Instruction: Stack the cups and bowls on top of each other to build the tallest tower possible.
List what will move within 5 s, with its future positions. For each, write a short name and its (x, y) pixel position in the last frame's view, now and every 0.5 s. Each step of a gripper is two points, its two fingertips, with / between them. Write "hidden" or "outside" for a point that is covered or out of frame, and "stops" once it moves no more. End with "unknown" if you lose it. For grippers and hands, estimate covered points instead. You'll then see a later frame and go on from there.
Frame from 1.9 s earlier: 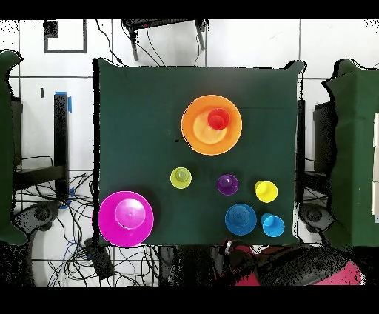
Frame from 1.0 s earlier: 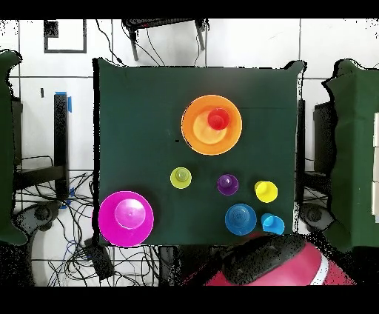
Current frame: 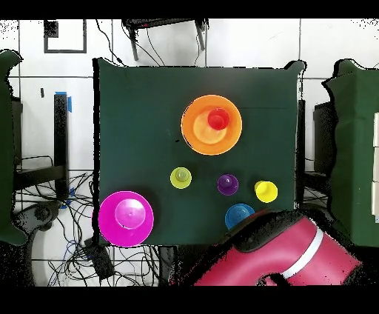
gripper: (222, 262)/(232, 264) (225, 262)/(235, 264) (225, 261)/(235, 263) (225, 260)/(234, 262) (225, 258)/(234, 259) (225, 257)/(234, 258) (226, 256)/(235, 258) (229, 253)/(239, 255) (233, 252)/(242, 254) stops

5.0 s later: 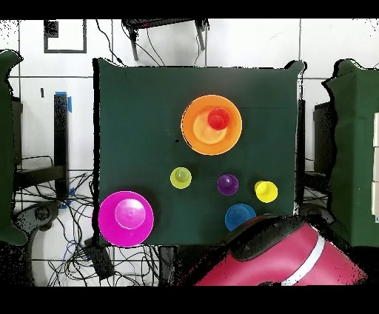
gripper: (234, 252)/(244, 254) (232, 250)/(242, 252) (230, 248)/(240, 249) (229, 247)/(239, 248) (228, 246)/(238, 247) (228, 245)/(238, 247) (230, 247)/(241, 249) (230, 242)/(241, 245) (226, 238)/(236, 241) (222, 235)/(232, 237) (223, 235)/(233, 237)

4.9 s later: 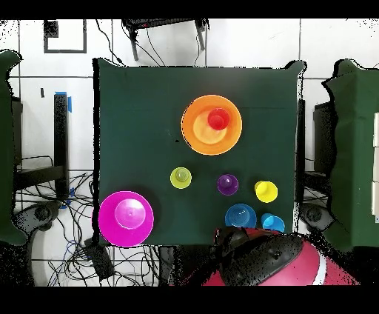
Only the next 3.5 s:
gripper: (222, 235)/(233, 237) (224, 236)/(234, 239) (226, 231)/(236, 234) (228, 228)/(238, 231) (227, 225)/(238, 228) (222, 220)/(233, 223) (222, 208)/(233, 211) (224, 196)/(235, 199)

